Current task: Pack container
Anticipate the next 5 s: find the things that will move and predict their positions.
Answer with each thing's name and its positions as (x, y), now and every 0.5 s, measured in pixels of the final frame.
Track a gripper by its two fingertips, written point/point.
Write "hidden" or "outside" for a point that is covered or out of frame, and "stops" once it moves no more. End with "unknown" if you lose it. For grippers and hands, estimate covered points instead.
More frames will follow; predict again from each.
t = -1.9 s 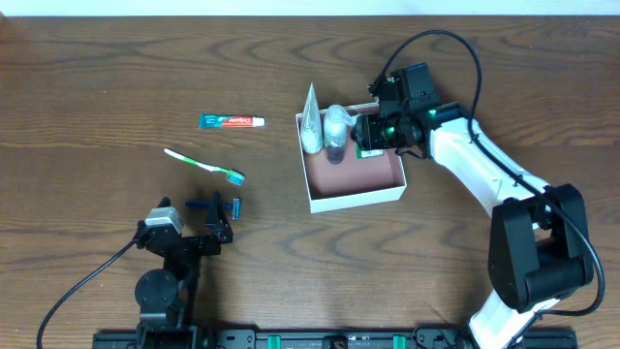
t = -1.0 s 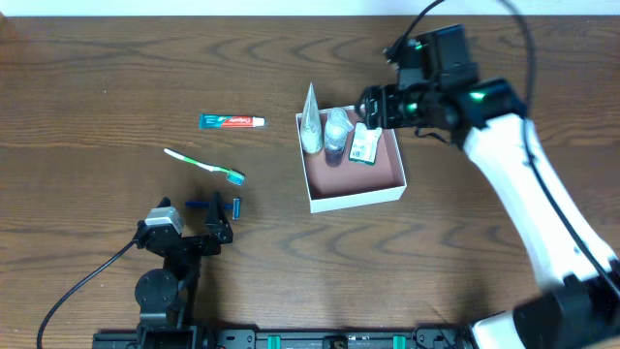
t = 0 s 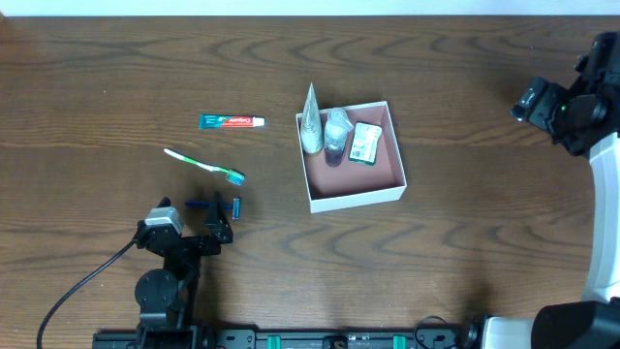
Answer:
robot's left gripper: (169, 200)/(216, 194) (169, 200)/(216, 194) (169, 200)/(216, 194) (169, 200)/(216, 194) (169, 200)/(215, 194) (156, 201)/(205, 185) (195, 184)/(239, 168) (192, 216)/(221, 177) (196, 220)/(212, 188) (209, 221)/(222, 195) (221, 207)/(227, 193)

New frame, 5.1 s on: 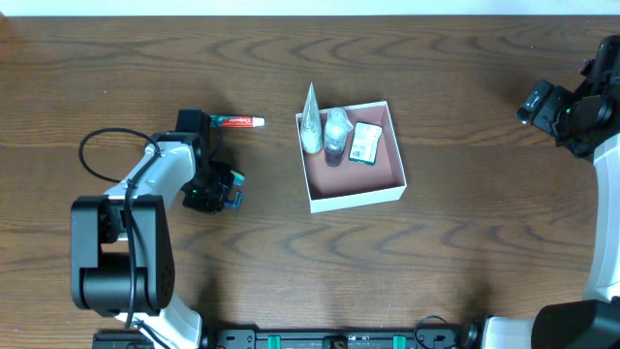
blue razor: (216, 198) (216, 196) (216, 199) (217, 179) (246, 166) (293, 165) (339, 165) (357, 180) (361, 183) stops
robot's left gripper: (221, 207)/(226, 195) (224, 205)/(224, 204) (222, 208)/(223, 207) (211, 183)/(212, 182) (264, 165)/(265, 164) (307, 163)/(308, 162) (353, 162)/(353, 161) (363, 159)/(370, 142) (346, 166)/(358, 152) (230, 180)/(265, 164) (173, 161)/(201, 134)

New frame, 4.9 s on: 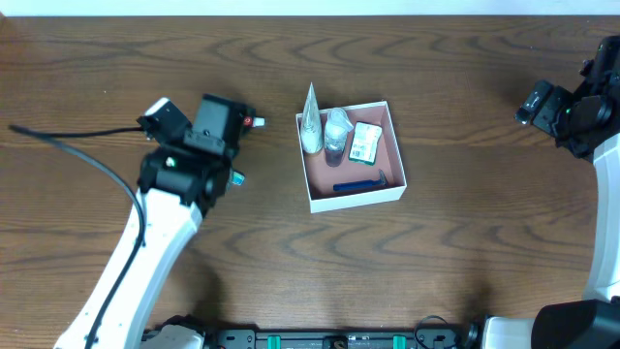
green and white toothbrush: (205, 167) (205, 167) (205, 167) (205, 168) (204, 169) (204, 170) (203, 171) (203, 169) (243, 160) (294, 148) (344, 137)
robot's left gripper: (176, 163)/(206, 137) (186, 171)/(204, 145) (200, 181)/(214, 156) (204, 184)/(215, 162) (207, 186)/(215, 174) (207, 177)/(215, 168) (205, 179)/(210, 173) (207, 177)/(210, 174) (198, 143)/(202, 140) (258, 135)/(263, 135) (330, 145)/(334, 148)

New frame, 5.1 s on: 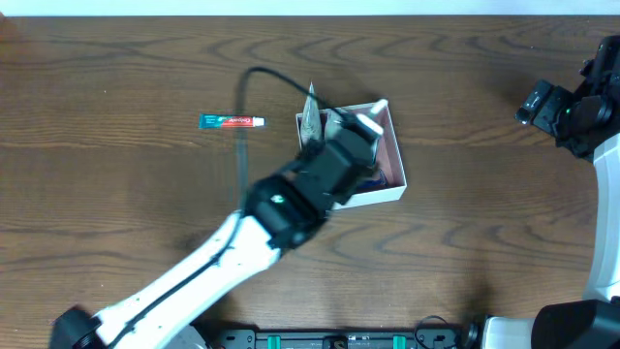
green and white toothbrush: (354, 135) (365, 142) hidden (351, 175) stops
robot's left gripper: (341, 145)/(345, 148) (354, 141)/(356, 145) (340, 124)/(350, 148) (305, 118)/(336, 137) (151, 83)/(215, 73) (178, 82)/(230, 68) (202, 108)/(245, 84) (217, 129)/(237, 90) (229, 147)/(245, 115) (227, 151)/(244, 120) (219, 152)/(243, 128)

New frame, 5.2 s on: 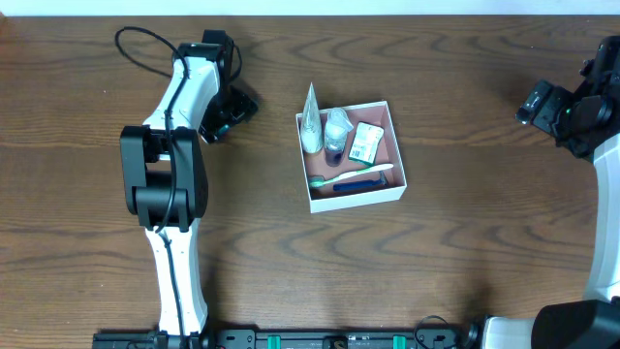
Colgate toothpaste tube: hidden (231, 119) (231, 119) (231, 119) (231, 119) (230, 119) (226, 120) (225, 120) (254, 93) hidden hidden
robot's left gripper: (215, 138)/(245, 120) (216, 137)/(247, 129) (216, 88)/(259, 94) (210, 83)/(248, 104) (204, 108)/(239, 127) (213, 126)/(241, 136) (225, 136)/(229, 137) (224, 141)/(227, 141) (229, 90)/(233, 91) (328, 131)/(332, 135) (331, 155)/(335, 161)

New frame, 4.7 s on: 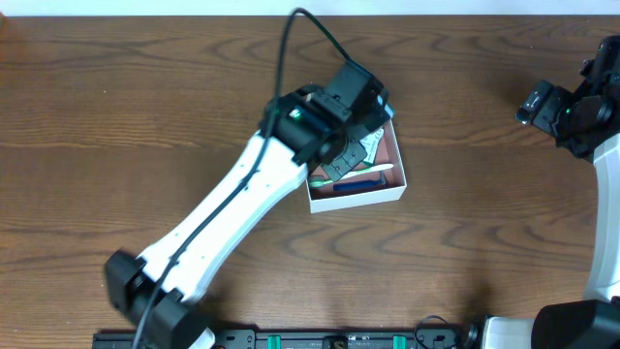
robot's left gripper: (335, 145)/(338, 149) (327, 152)/(336, 170) (308, 151)/(322, 180) (207, 151)/(266, 186) (100, 176)/(181, 179) (110, 166)/(189, 164) (103, 186)/(182, 187) (93, 195)/(159, 176) (154, 178)/(209, 175) (159, 186)/(210, 184) (175, 199)/(221, 194)

